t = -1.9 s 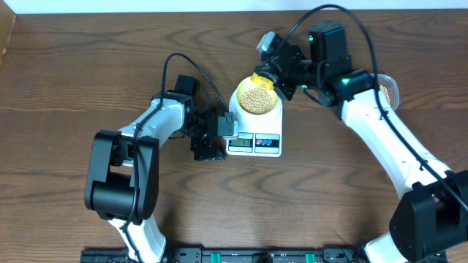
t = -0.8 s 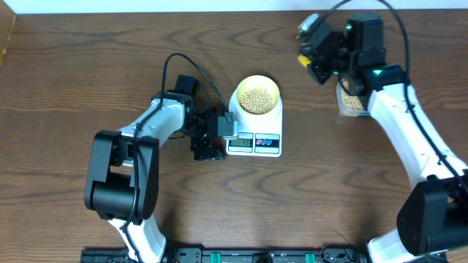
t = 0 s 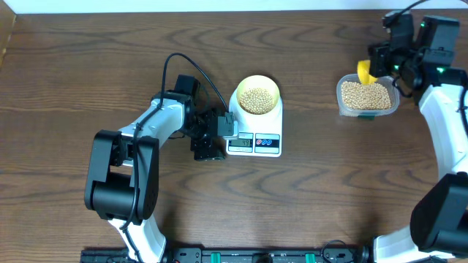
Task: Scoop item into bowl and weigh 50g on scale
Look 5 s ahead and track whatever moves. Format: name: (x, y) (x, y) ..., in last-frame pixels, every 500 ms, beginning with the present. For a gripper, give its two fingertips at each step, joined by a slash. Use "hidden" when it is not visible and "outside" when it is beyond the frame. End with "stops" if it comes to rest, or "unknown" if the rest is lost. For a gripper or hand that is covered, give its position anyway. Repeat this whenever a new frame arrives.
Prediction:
yellow plastic scoop: (369, 70) (371, 85) (371, 85) (375, 89) (371, 93) (369, 86) (374, 87) (378, 88) (379, 86) (367, 76) (337, 62)
robot's right gripper: (370, 51)/(370, 51) (370, 64)/(370, 64) (370, 64)/(370, 64) (376, 65)/(376, 65) (371, 71)/(371, 71) (369, 65)/(369, 65) (367, 68)/(367, 68) (383, 67)/(383, 67) (396, 66)/(396, 66) (377, 59)/(377, 59) (345, 39)/(345, 39)

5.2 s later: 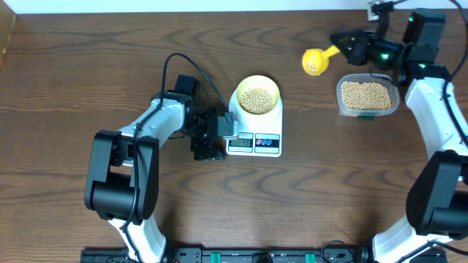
yellow plastic scoop: (322, 58) (287, 60) (267, 66) (260, 70) (263, 63) (318, 54) (339, 55) (336, 52) (303, 58) (266, 75) (253, 84)
robot's right gripper: (329, 38)/(329, 38) (289, 42)/(289, 42) (262, 55)/(262, 55) (253, 65)/(253, 65) (258, 53)/(258, 53) (320, 38)/(320, 38) (344, 37)/(344, 37) (348, 35)/(348, 35) (292, 33)/(292, 33) (251, 65)/(251, 65) (240, 78)/(240, 78)

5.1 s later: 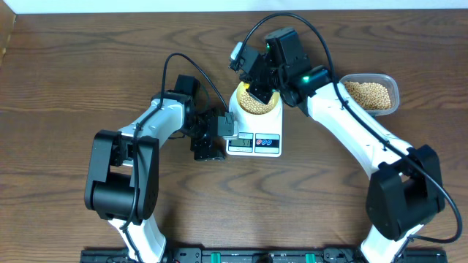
yellow plastic scoop: (251, 85) (250, 89) (254, 87) (262, 77) (276, 68) (294, 64) (296, 64) (297, 64) (318, 71) (351, 84) (378, 94)
robot's right gripper: (242, 78)/(242, 78) (245, 85)/(245, 85) (246, 78)/(246, 78) (250, 63)/(250, 63) (278, 49)/(278, 49) (303, 43)/(303, 43) (303, 43)/(303, 43) (303, 43)/(303, 43) (311, 46)/(311, 46) (359, 59)/(359, 59) (391, 75)/(391, 75)

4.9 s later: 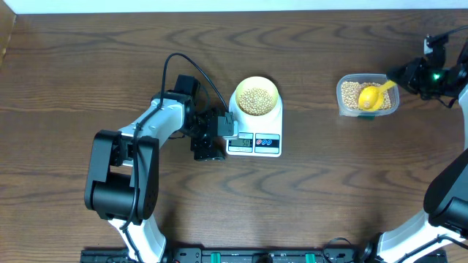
robot's right gripper: (389, 74)/(389, 74) (379, 76)/(387, 79) (380, 78)/(413, 86) (396, 73)/(433, 81) (381, 52)/(415, 57) (367, 52)/(399, 56) stops

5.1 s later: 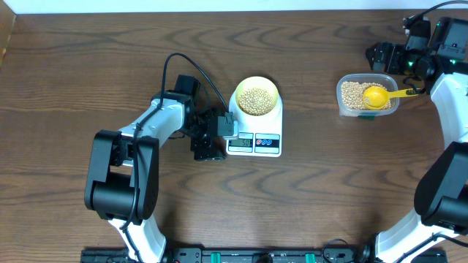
robot's right gripper: (367, 52)/(399, 55) (367, 52)/(399, 55) (367, 52)/(399, 55) (367, 52)/(399, 55) (367, 52)/(399, 55) (367, 52)/(399, 55) (367, 52)/(399, 55) (375, 48)/(410, 51) (397, 52)/(453, 42) (368, 120)/(427, 97) (343, 123)/(390, 103)

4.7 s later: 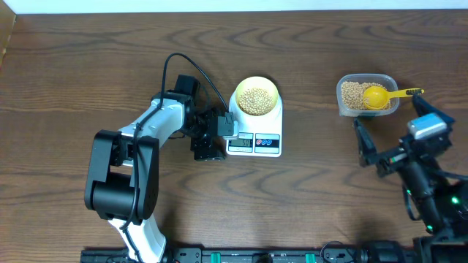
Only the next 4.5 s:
robot's left gripper: (225, 128)/(223, 158) (225, 128)/(223, 158) (225, 128)/(223, 158) (225, 128)/(223, 158) (225, 128)/(223, 158) (225, 128)/(223, 158) (225, 128)/(223, 158) (225, 128)/(223, 158) (225, 128)/(223, 158) (223, 112)/(221, 146)
robot's right gripper: (355, 118)/(408, 97) (341, 138)/(388, 119) (343, 146)/(385, 134) (335, 152)/(373, 144) stops

